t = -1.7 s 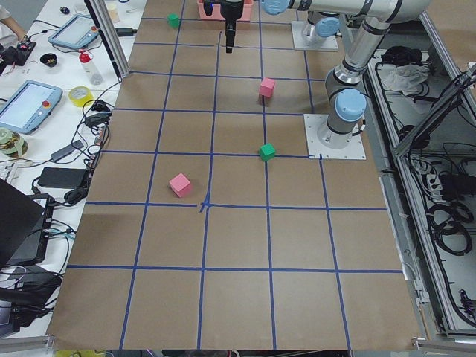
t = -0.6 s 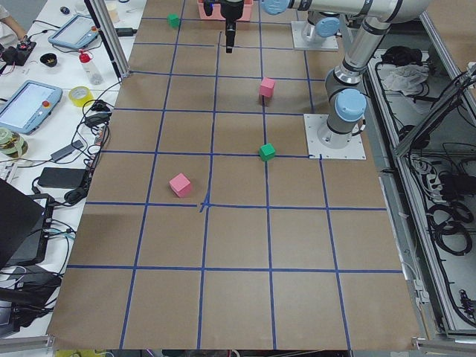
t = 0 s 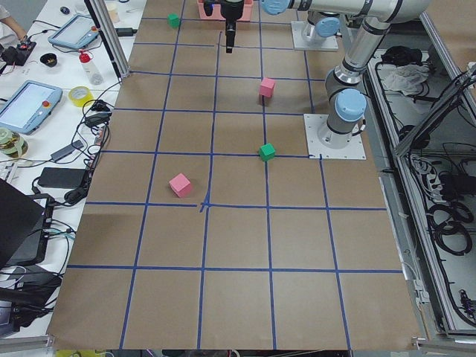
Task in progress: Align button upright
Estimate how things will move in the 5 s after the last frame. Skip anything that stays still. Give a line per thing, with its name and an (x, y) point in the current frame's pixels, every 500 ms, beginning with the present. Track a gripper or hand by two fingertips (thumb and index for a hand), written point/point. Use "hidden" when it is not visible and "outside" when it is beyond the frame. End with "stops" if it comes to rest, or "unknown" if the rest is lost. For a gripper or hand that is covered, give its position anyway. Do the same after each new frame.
robot's right gripper: outside outside outside outside outside outside (225, 2)/outside (227, 7)/outside (228, 11)/(231, 4) (229, 13)/(232, 6) (230, 13)/(231, 9)

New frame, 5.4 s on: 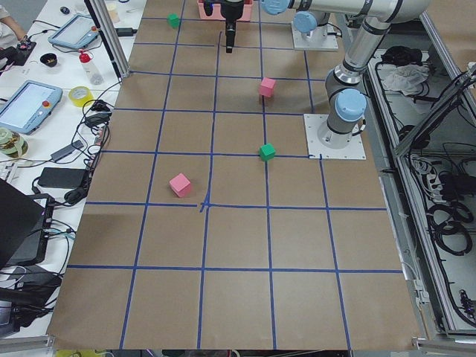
yellow-capped push button: hidden hidden hidden hidden hidden (205, 30) (205, 54) (203, 64) (202, 72) stops
robot's right gripper: (229, 11)/(230, 8) (226, 2)/outside outside outside (214, 3)/outside (211, 35)/(211, 31) (211, 58)/(210, 54) (208, 71)/(207, 67) (206, 78)/(205, 74) stops

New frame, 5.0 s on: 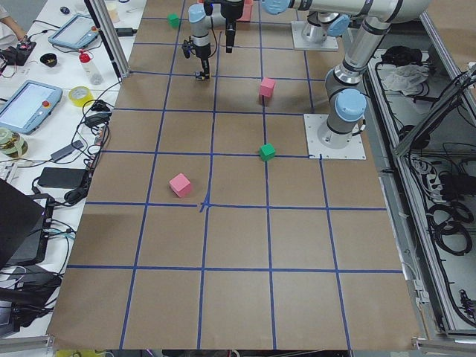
robot's left gripper: (229, 53)/(229, 38) (229, 53)/(229, 38) (227, 54)/(228, 38) (219, 63)/(220, 47) (207, 70)/(207, 55) (209, 72)/(207, 58) (211, 79)/(208, 68) (211, 83)/(208, 72) (210, 82)/(207, 73) stops
robot's right gripper: (208, 79)/(207, 76) (208, 80)/(206, 71) (209, 61)/(207, 50) (211, 25)/(210, 14) (221, 1)/outside outside outside outside outside outside outside

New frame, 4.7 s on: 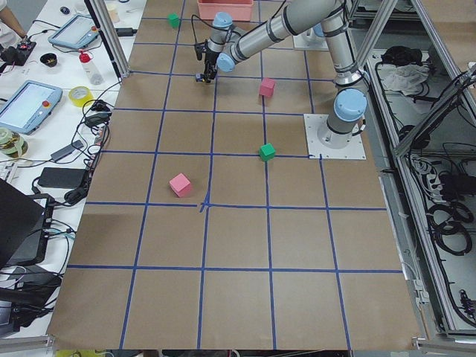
yellow-capped push button: (203, 77) (203, 77) (203, 77) (203, 77) (203, 77) (203, 77) (203, 77) (203, 75) (202, 72) (202, 69) (203, 68)
person's hand: (21, 39)/(25, 39) (22, 37)/(26, 37) (23, 36)/(27, 36) (23, 36)/(28, 35) (23, 36)/(28, 35) (23, 36)/(28, 35) outside outside outside (14, 29)/(18, 28) (23, 36)/(28, 35)
robot's left gripper: (208, 83)/(205, 76) (207, 83)/(205, 75) (210, 81)/(208, 73) (207, 80)/(205, 72) (208, 83)/(206, 75) (208, 83)/(206, 76) (208, 83)/(206, 76) (208, 82)/(207, 77) (207, 79)/(206, 74) (206, 74)/(206, 69) (208, 72)/(207, 67)

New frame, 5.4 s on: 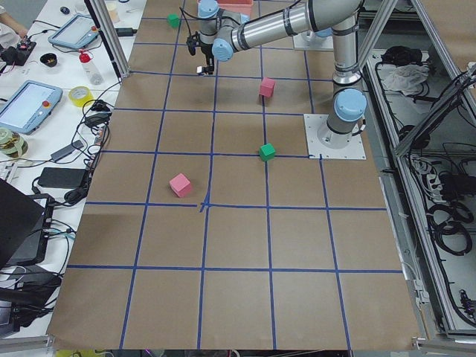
yellow-capped push button: (205, 71) (212, 70) (217, 69) (217, 68) hidden hidden hidden hidden hidden hidden hidden
robot's left gripper: (210, 75)/(210, 69) (217, 74)/(215, 68) (223, 72)/(220, 66) (222, 65)/(217, 60) (224, 67)/(217, 63) (223, 66)/(216, 64) (226, 73)/(218, 71) (225, 79)/(217, 78) (225, 81)/(218, 81) stops

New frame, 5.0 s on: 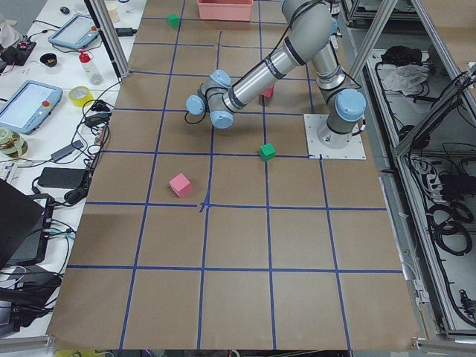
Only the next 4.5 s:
robot's left gripper: (227, 82)/(220, 82) (227, 83)/(220, 82) (228, 84)/(221, 83) (230, 84)/(218, 83) (227, 83)/(212, 81) (224, 92)/(207, 86) (223, 98)/(211, 85) (227, 81)/(220, 65) (229, 55)/(225, 39) (224, 50)/(222, 34)

